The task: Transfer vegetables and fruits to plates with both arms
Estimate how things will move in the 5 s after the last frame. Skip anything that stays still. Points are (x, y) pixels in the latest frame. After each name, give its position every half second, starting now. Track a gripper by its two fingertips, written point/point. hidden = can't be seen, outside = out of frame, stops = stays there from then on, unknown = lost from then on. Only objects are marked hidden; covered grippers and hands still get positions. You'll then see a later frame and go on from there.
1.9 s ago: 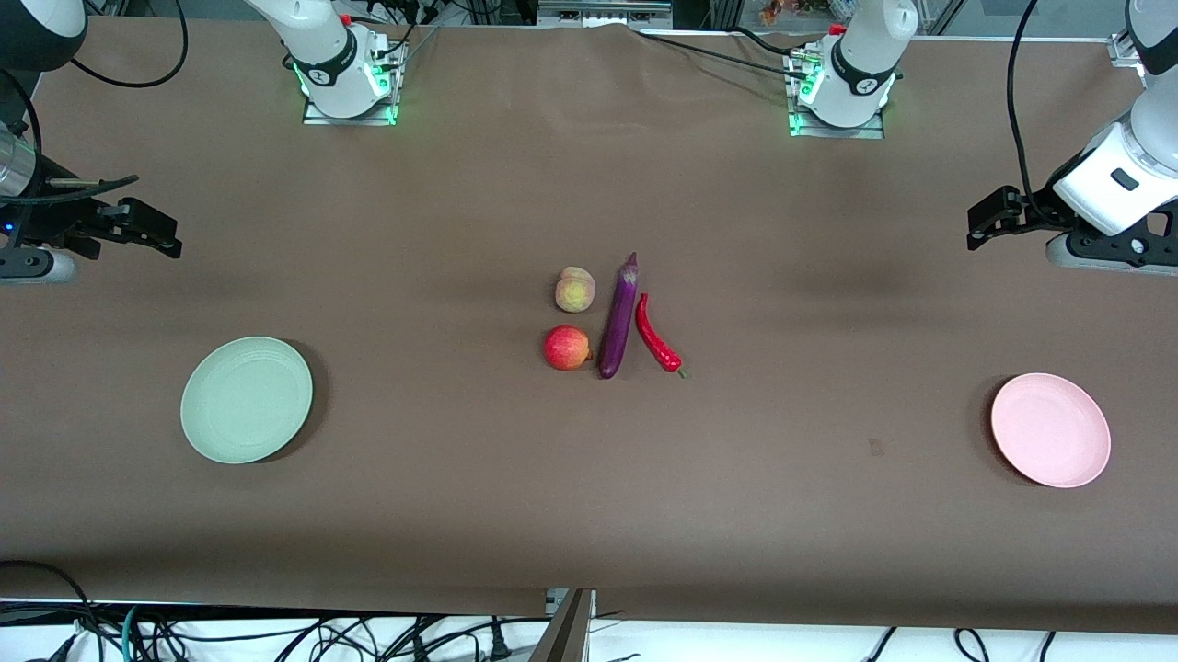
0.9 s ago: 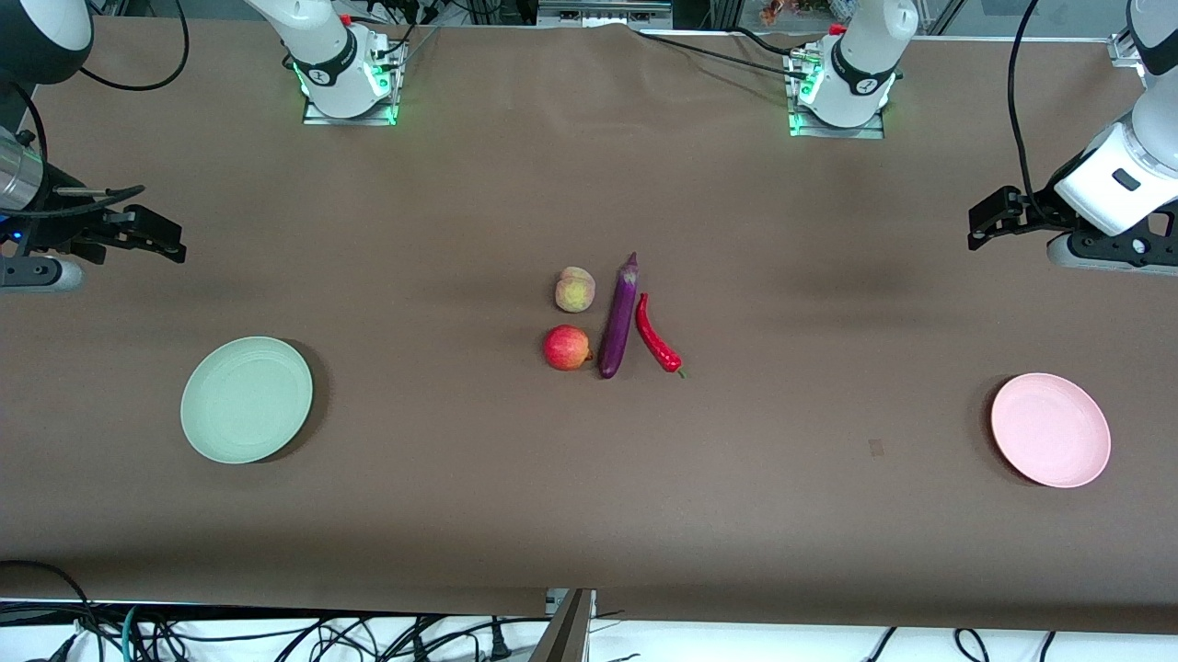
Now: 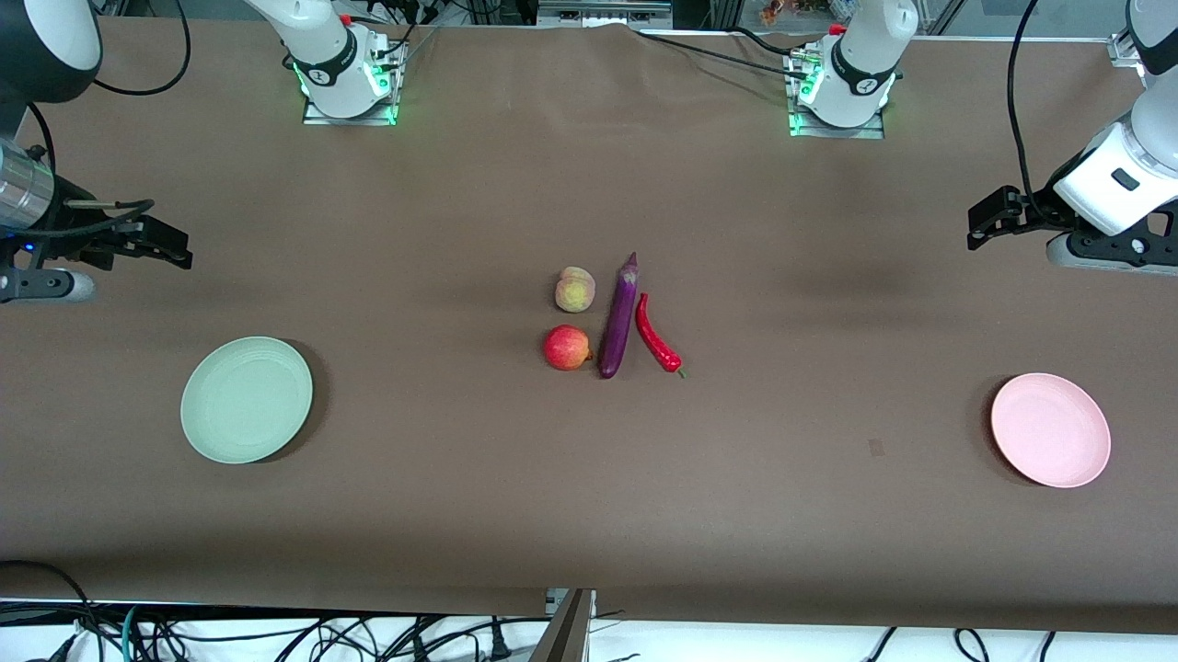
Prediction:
yellow-pink peach: (574, 289) (574, 289) (574, 289) (574, 289) (574, 289) (574, 289) (574, 289) (574, 289) (574, 289) (570, 296) (453, 320)
red chili pepper: (657, 338) (657, 338) (657, 338) (657, 338) (657, 338) (665, 338) (734, 343) (863, 359) (989, 386) (1036, 414) (1030, 421)
robot's left gripper: (972, 243)/(1045, 250) (947, 249)/(1017, 257) (859, 282)/(922, 278) (712, 339)/(763, 324) (651, 350)/(692, 335) (656, 350)/(668, 345) (710, 363)/(722, 358) (857, 375)/(872, 373) (978, 390)/(994, 393) (1045, 430)/(1060, 436) (1036, 433)/(1067, 447)
robot's right gripper: (112, 263)/(185, 262) (135, 281)/(204, 280) (201, 321)/(261, 320) (316, 344)/(369, 351) (397, 330)/(449, 339) (468, 316)/(518, 322) (525, 307)/(573, 308) (543, 297)/(591, 295) (550, 293)/(596, 291) (555, 296)/(591, 294) (453, 316)/(494, 316)

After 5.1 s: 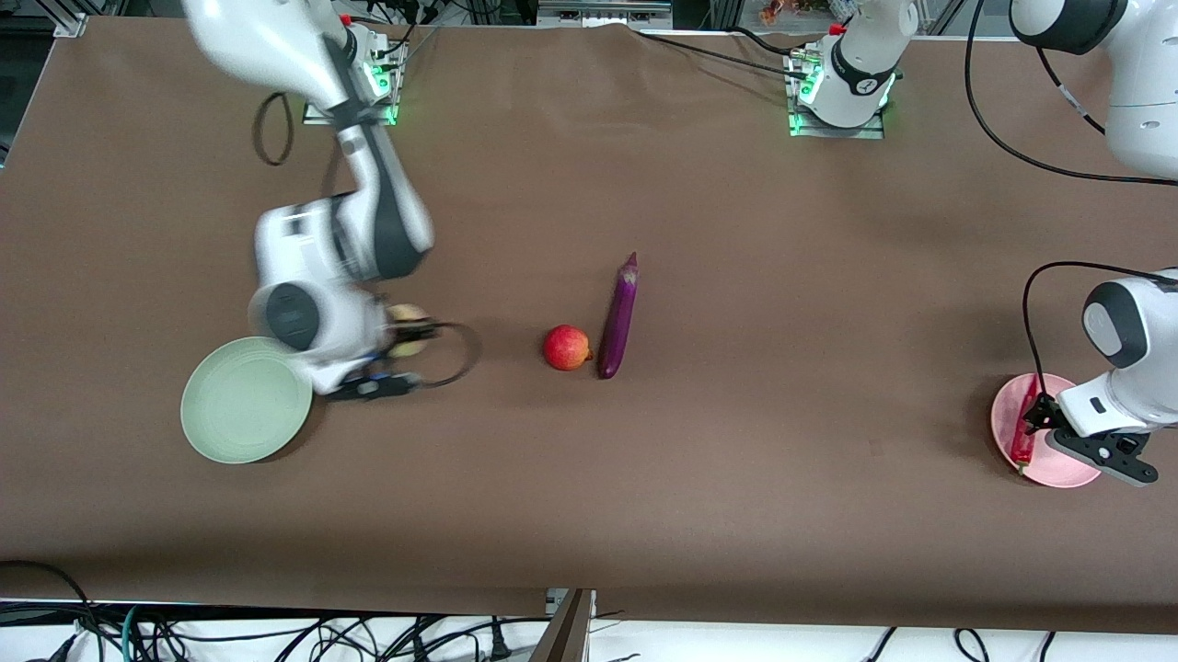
yellow-pink peach: (407, 329) (255, 381) (228, 397) (226, 399) (226, 399) hidden (226, 399) stops
purple eggplant: (618, 318) (618, 318) (618, 318) (618, 318) (618, 318) (623, 323) (665, 344) (778, 380) (890, 416) (992, 432) (1078, 443)
robot's left gripper: (1032, 431)/(1075, 451) (1010, 395)/(1069, 422) (872, 358)/(926, 368) (701, 310)/(754, 325) (618, 286)/(663, 302) (611, 295)/(646, 309) (646, 327)/(663, 333) (745, 361)/(763, 366) (882, 385)/(901, 394) (1052, 396)/(1074, 408) (1076, 417)/(1098, 427)
robot's right gripper: (382, 337)/(424, 333) (213, 390)/(253, 379) (209, 407)/(249, 394) (204, 419)/(255, 405) (261, 409)/(310, 403) (342, 393)/(390, 394) (443, 368)/(491, 377) (521, 352)/(567, 366) (540, 349)/(585, 361) stops

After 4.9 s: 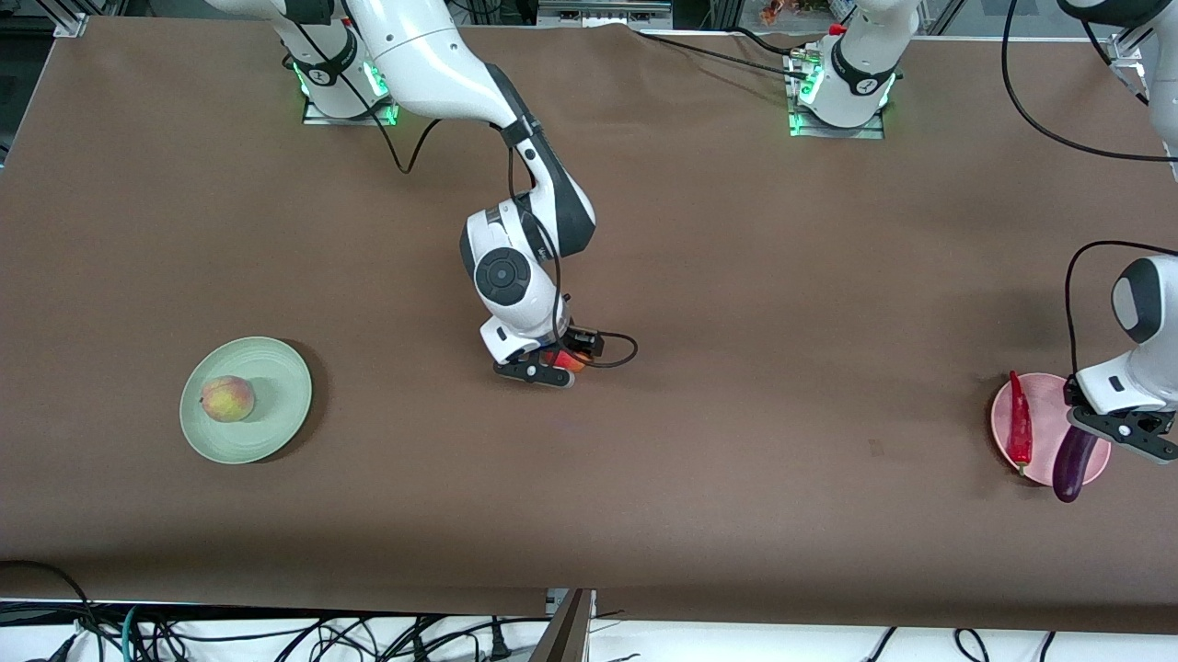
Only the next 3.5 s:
red pomegranate: (567, 348) (435, 368) (303, 388) (275, 390) stops
robot's left gripper: (1079, 415)/(1101, 424) (1072, 418)/(1113, 435) (1055, 398)/(1116, 426) (1008, 353)/(1075, 374) (1000, 306)/(1077, 318) (989, 274)/(1061, 272) (977, 258)/(1050, 260) (980, 263)/(1053, 265)
robot's right gripper: (549, 346)/(589, 353) (454, 371)/(499, 372) (270, 396)/(314, 385) (251, 392)/(291, 379) (244, 407)/(292, 391) (196, 384)/(252, 368) (180, 317)/(251, 315) (123, 228)/(201, 223)

